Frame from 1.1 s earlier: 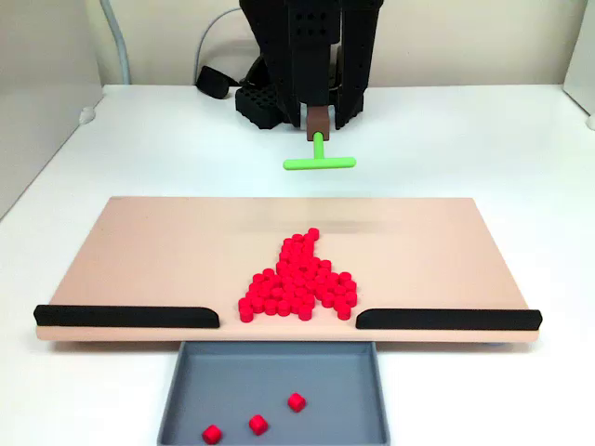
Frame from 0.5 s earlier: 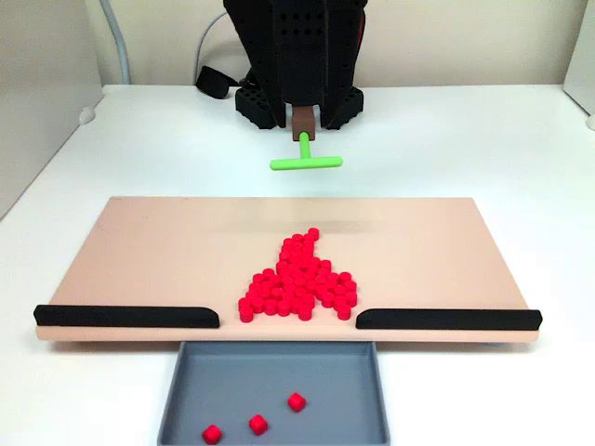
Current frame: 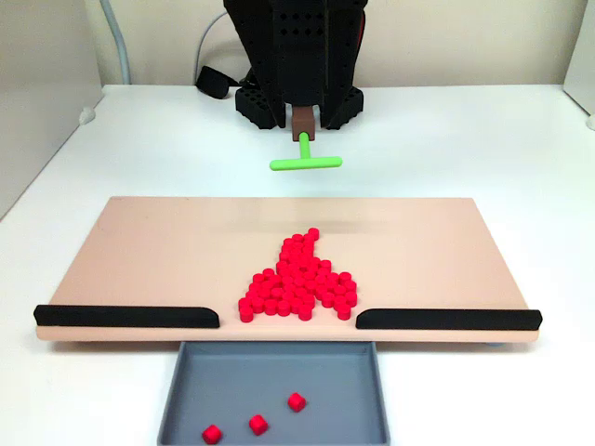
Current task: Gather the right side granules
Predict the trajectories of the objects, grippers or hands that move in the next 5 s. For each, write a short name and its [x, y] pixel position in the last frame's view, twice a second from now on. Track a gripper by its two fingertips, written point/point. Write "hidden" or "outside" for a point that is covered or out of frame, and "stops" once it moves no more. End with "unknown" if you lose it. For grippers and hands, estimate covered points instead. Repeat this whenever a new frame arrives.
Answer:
green T-shaped pusher with brown grip: [305, 144] [304, 147] [304, 149] [296, 149] [284, 149] [245, 177] [188, 225] [178, 251] [187, 263] [197, 272] [207, 279]
black robot gripper: [283, 128]/[324, 128] [283, 130]/[324, 130] [283, 132]/[324, 132] [269, 134]/[309, 131] [247, 137]/[284, 128] [199, 172]/[231, 156] [135, 228]/[159, 204] [122, 257]/[144, 231] [130, 269]/[152, 243] [139, 278]/[161, 252] [149, 287]/[170, 260]

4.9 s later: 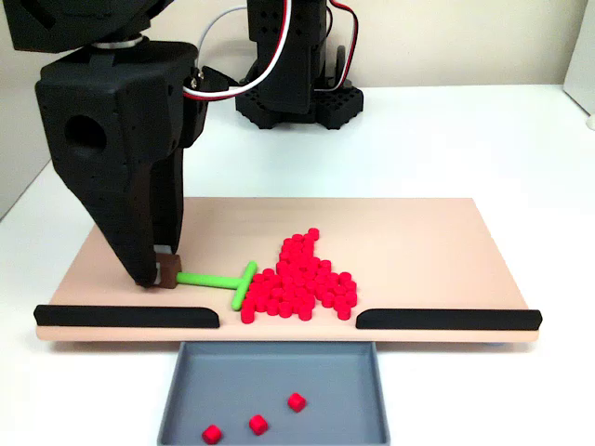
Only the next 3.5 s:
green T-shaped pusher with brown grip: [205, 279] [216, 281] [210, 265] [199, 245] [188, 224] [227, 197] [267, 171] [307, 144]
black robot gripper: [147, 286]/[168, 259] [159, 289]/[179, 262] [154, 272]/[175, 246] [144, 249]/[167, 224] [135, 227]/[159, 203] [186, 193]/[216, 178] [237, 160]/[272, 153] [288, 126]/[329, 128]

